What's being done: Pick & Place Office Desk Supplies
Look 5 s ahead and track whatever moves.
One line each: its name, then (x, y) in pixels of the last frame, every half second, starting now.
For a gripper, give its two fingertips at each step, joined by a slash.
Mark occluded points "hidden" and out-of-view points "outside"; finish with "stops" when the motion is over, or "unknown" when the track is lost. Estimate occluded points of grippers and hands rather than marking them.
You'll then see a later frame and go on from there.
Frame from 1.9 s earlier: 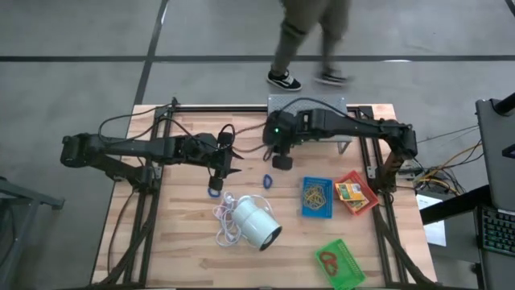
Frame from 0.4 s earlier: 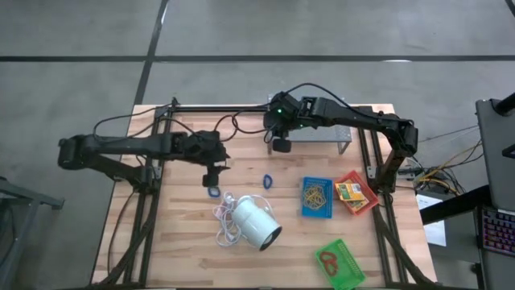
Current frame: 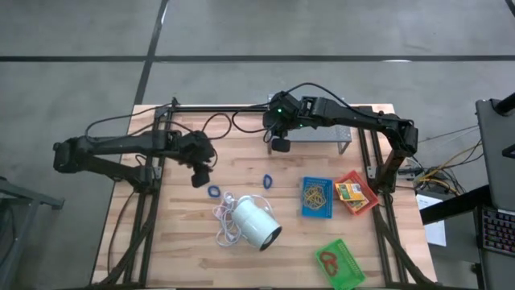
robot's left gripper: (211, 161)/(213, 170) (209, 179)/(211, 186) (206, 182)/(210, 187) (206, 181)/(211, 185) (202, 180)/(208, 183) (203, 187)/(211, 190) (205, 188)/(213, 191) (205, 188)/(213, 192) (212, 188)/(219, 192) stops

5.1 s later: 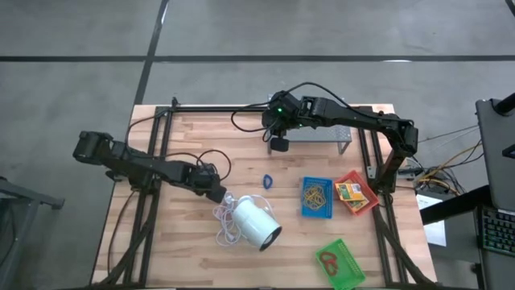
blue hair tie: hidden hidden hidden hidden (221, 180) (234, 175) (237, 179) (237, 181) (237, 180) (238, 174) (238, 170)
robot's left gripper: (210, 190)/(215, 193) (212, 195)/(213, 196) (212, 198)/(212, 198) (215, 191)/(215, 191) (217, 180)/(217, 180) (231, 172)/(231, 173) (231, 176)/(231, 176) (232, 179)/(232, 179) (233, 177)/(233, 178) (233, 168)/(233, 168) (233, 168)/(233, 168)
robot's right gripper: (265, 128)/(266, 124) (265, 128)/(266, 124) (265, 128)/(266, 124) (265, 128)/(266, 124) (265, 128)/(266, 124) (265, 128)/(266, 124) (265, 128)/(266, 124) (263, 126)/(264, 123) (260, 125)/(261, 121) (253, 133)/(254, 130) (247, 164)/(247, 160)

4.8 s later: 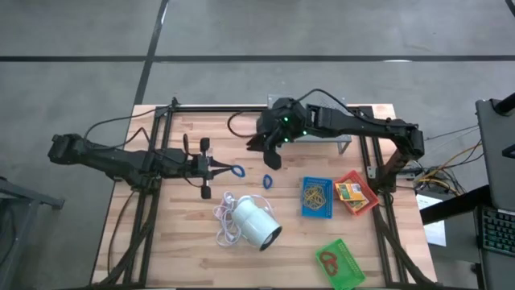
robot's right gripper: (247, 149)/(247, 145) (258, 151)/(260, 148) (252, 173)/(253, 169) (252, 172)/(253, 168) (251, 175)/(254, 165) (246, 176)/(250, 166) (240, 175)/(243, 165) (237, 173)/(239, 166) stops

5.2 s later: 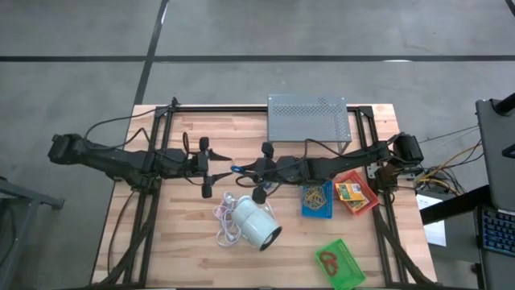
blue hair tie: (237, 169) (264, 177) (290, 185) hidden hidden hidden hidden hidden hidden (343, 266) (343, 266)
robot's left gripper: (232, 160)/(233, 173) (232, 159)/(233, 174) (232, 159)/(233, 174) (232, 159)/(233, 174) (233, 155)/(234, 171) (233, 153)/(234, 169) (233, 152)/(235, 168) (233, 152)/(235, 168) (233, 152)/(235, 167) (233, 151)/(235, 167) (230, 145)/(234, 160)
robot's right gripper: (238, 170)/(239, 169) (249, 167)/(249, 166) (288, 182)/(289, 181) (326, 215)/(327, 215) (339, 242)/(341, 241) (337, 263)/(338, 263) (338, 266)/(342, 265) (338, 265)/(344, 263) (337, 264)/(343, 262) (314, 219)/(318, 216) (304, 173)/(306, 170)

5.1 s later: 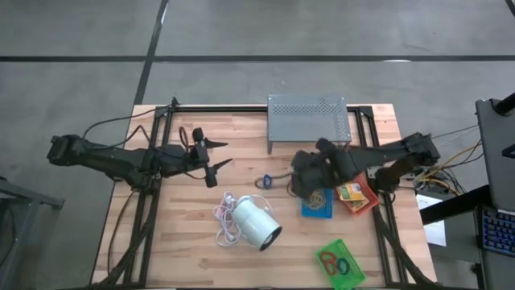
robot's right gripper: (301, 166)/(303, 163) (277, 147)/(278, 144) (287, 143)/(289, 140) (299, 170)/(299, 167) (285, 160)/(287, 159) (281, 176)/(282, 175) (271, 187)/(273, 185) (267, 188)/(268, 185) (268, 188)/(269, 186) (273, 185)/(274, 183) (269, 187)/(271, 181)

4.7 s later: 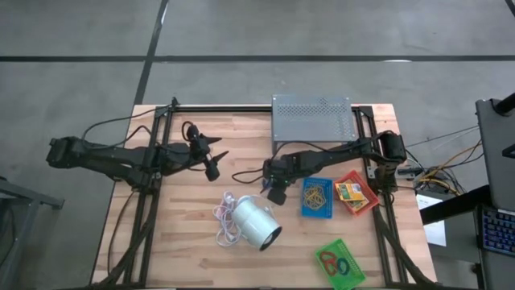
robot's right gripper: (273, 186)/(274, 183) (268, 187)/(270, 181) (266, 189)/(268, 183) (265, 192)/(267, 187) (268, 198)/(269, 193) (264, 198)/(264, 194) (264, 193)/(264, 189) (264, 191)/(264, 187) (264, 191)/(264, 187) (264, 186)/(264, 182) (265, 186)/(265, 182)

